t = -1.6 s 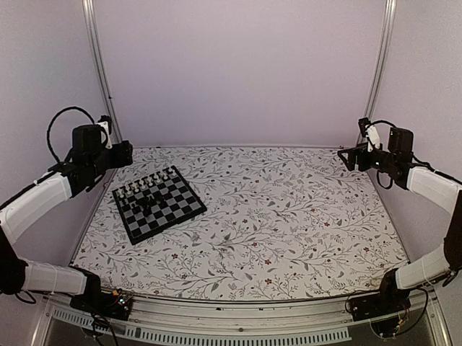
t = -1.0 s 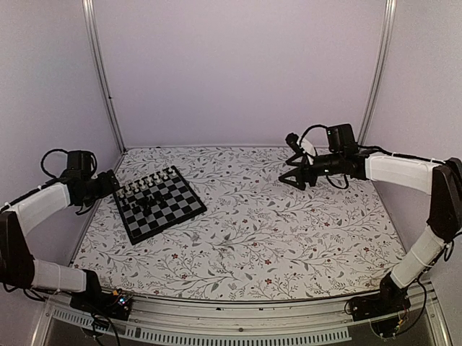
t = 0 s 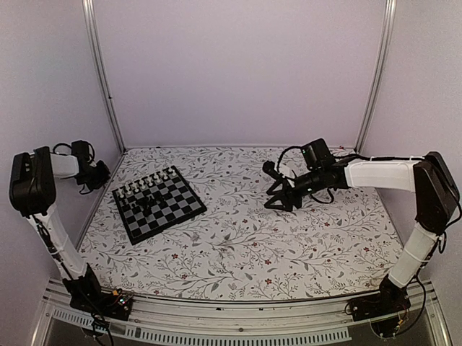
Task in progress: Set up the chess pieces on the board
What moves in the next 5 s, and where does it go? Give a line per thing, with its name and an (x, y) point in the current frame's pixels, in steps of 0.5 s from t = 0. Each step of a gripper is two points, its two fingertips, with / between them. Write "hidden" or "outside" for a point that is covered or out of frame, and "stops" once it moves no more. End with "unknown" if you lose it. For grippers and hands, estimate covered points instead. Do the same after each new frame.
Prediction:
black and grey chessboard: (157, 203) (157, 203) (157, 203) (157, 203) (158, 203) (164, 200) (179, 196) (185, 195) (185, 195) (193, 201) (203, 208)
tall black chess piece: (123, 203) (123, 203) (123, 203) (123, 203) (124, 203) (131, 199) (147, 189) (153, 186) (154, 187) (161, 192) (170, 199)
tall black chess piece: (147, 199) (147, 199) (147, 199) (147, 199) (147, 199) (154, 196) (169, 190) (176, 188) (176, 189) (183, 194) (193, 202)
black chess piece: (134, 208) (134, 208) (134, 208) (134, 208) (134, 207) (140, 203) (154, 194) (160, 192) (161, 192) (168, 198) (178, 206)
small black chess piece: (167, 195) (167, 195) (167, 195) (167, 195) (168, 195) (175, 194) (191, 191) (197, 190) (198, 191) (206, 196) (217, 204)
black chess piece: (157, 198) (157, 198) (157, 198) (157, 198) (158, 198) (165, 196) (180, 192) (186, 190) (187, 191) (195, 196) (205, 204)
robot's left gripper: (106, 181)/(109, 177) (112, 182)/(113, 182) (115, 185)/(115, 185) (114, 182)/(114, 182) (106, 192)/(106, 192) (116, 192)/(117, 192) (145, 189)/(145, 189) (143, 171)/(148, 166) (147, 173)/(152, 168) (155, 179)/(160, 175) (161, 185)/(165, 181)
robot's right gripper: (265, 206)/(268, 194) (263, 210)/(265, 198) (263, 212)/(265, 200) (263, 213)/(265, 201) (262, 214)/(264, 202) (262, 215)/(264, 202) (262, 215)/(264, 202) (263, 216)/(264, 202) (263, 216)/(264, 203) (249, 225)/(251, 211) (248, 230)/(250, 216)

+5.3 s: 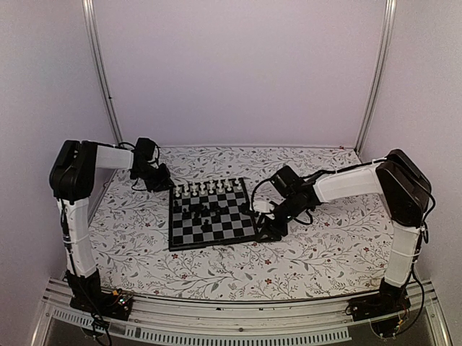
black and grey chessboard: (211, 214) (218, 223) stops
tall black chess piece: (177, 205) (182, 216) (183, 217) (183, 217) (183, 217) (183, 217) (183, 217) (183, 217) (184, 207) (220, 224) (219, 240)
tall black chess piece: (201, 208) (206, 218) (206, 218) (206, 218) (206, 218) (206, 218) (206, 218) (206, 218) (206, 218) hidden hidden
black chess piece: (185, 212) (192, 223) (192, 224) (192, 224) (192, 224) (192, 224) (192, 224) (192, 224) (192, 224) (192, 224) hidden
small black chess piece: (224, 210) (233, 218) stops
black chess piece: (213, 210) (220, 219) (220, 220) (220, 220) (220, 220) (220, 220) (220, 220) (220, 220) (220, 220) hidden hidden
robot's left gripper: (170, 188)/(174, 185) (170, 194)/(175, 191) (168, 162)/(177, 164) (181, 205)/(188, 208) (182, 214)/(186, 216) (182, 211)/(186, 213) (180, 205)/(186, 208) (179, 214)/(184, 217) (183, 201)/(185, 202) (218, 214)/(220, 216) (220, 233)/(222, 235)
robot's right gripper: (257, 241)/(258, 227) (269, 247)/(270, 231) (276, 229)/(275, 210) (277, 231)/(277, 213) stops

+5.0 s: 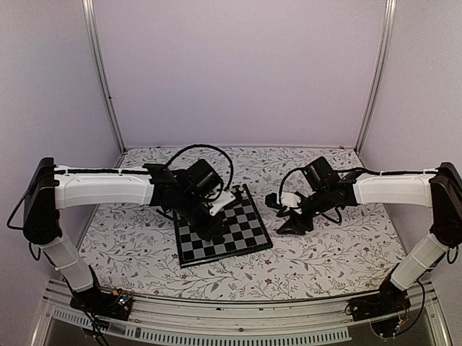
tall black chess piece: hidden hidden hidden hidden (206, 218) (206, 218) (206, 218) (204, 208) (207, 228) (210, 243) (210, 249)
robot's left gripper: (220, 233)/(222, 235) (216, 242)/(218, 244) (219, 242)/(220, 245) (219, 232)/(225, 239) (198, 195)/(206, 201) (204, 212)/(210, 216) (206, 212)/(209, 214) (205, 206)/(206, 207) (211, 219)/(212, 221) (208, 244)/(210, 245) (209, 247)/(211, 249)

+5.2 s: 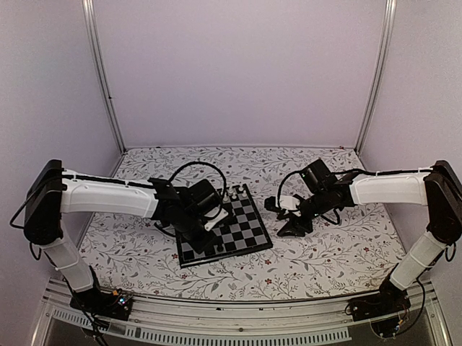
black chess piece: hidden hidden hidden (192, 224) (192, 224) (192, 221) (184, 232) (188, 248) (188, 253) stops
robot's left gripper: (209, 247)/(211, 249) (205, 241)/(212, 248) (182, 210)/(191, 216) (183, 216)/(191, 220) (188, 221)/(194, 224) (190, 221)/(192, 222) (185, 232)/(186, 234) (189, 247)/(190, 248) (188, 254)/(190, 255) (184, 249)/(191, 254) (187, 150)/(212, 164)
robot's right gripper: (279, 235)/(279, 219) (279, 236)/(279, 221) (279, 237)/(279, 222) (279, 237)/(279, 222) (279, 238)/(279, 222) (280, 238)/(279, 223) (280, 239)/(279, 224) (280, 239)/(280, 224) (280, 239)/(280, 224) (280, 240)/(279, 225) (264, 213)/(264, 199)

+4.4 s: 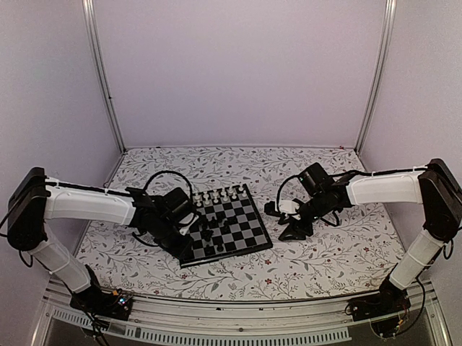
small black chess piece: (233, 219) (233, 219) (233, 219) (233, 219) (233, 219) (234, 219) (242, 221) (252, 226) (253, 228) (254, 230) (256, 231)
robot's left gripper: (185, 253)/(191, 256) (195, 177)/(209, 186) (173, 148)/(191, 153) (183, 152)/(197, 156) (184, 152)/(199, 157) stops
robot's right gripper: (280, 239)/(280, 224) (270, 221)/(270, 206) (245, 215)/(246, 205) (237, 217)/(237, 209) (233, 219)/(234, 214) (233, 218)/(233, 217) (240, 219)/(240, 218) (250, 228)/(250, 227) (252, 229)/(252, 228) (255, 229)/(255, 228) (253, 229)/(254, 221)

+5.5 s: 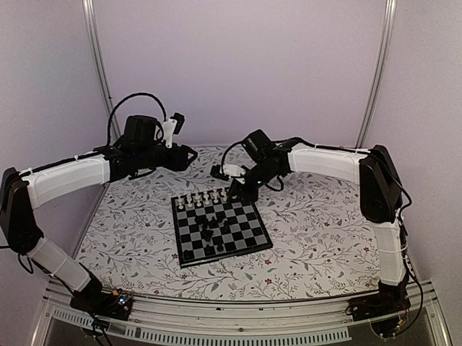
black chess piece: (220, 220) (220, 220) (220, 220) (220, 220) (220, 216) (232, 220) (252, 238) stops
robot's right gripper: (228, 203)/(229, 197) (219, 217)/(219, 210) (218, 219)/(219, 214) (218, 219)/(218, 215) (219, 219)/(219, 218) (227, 206)/(227, 205) (254, 238)/(254, 237) (248, 236)/(248, 235) (249, 239)/(249, 237) (249, 243)/(249, 236) (231, 215)/(231, 208)

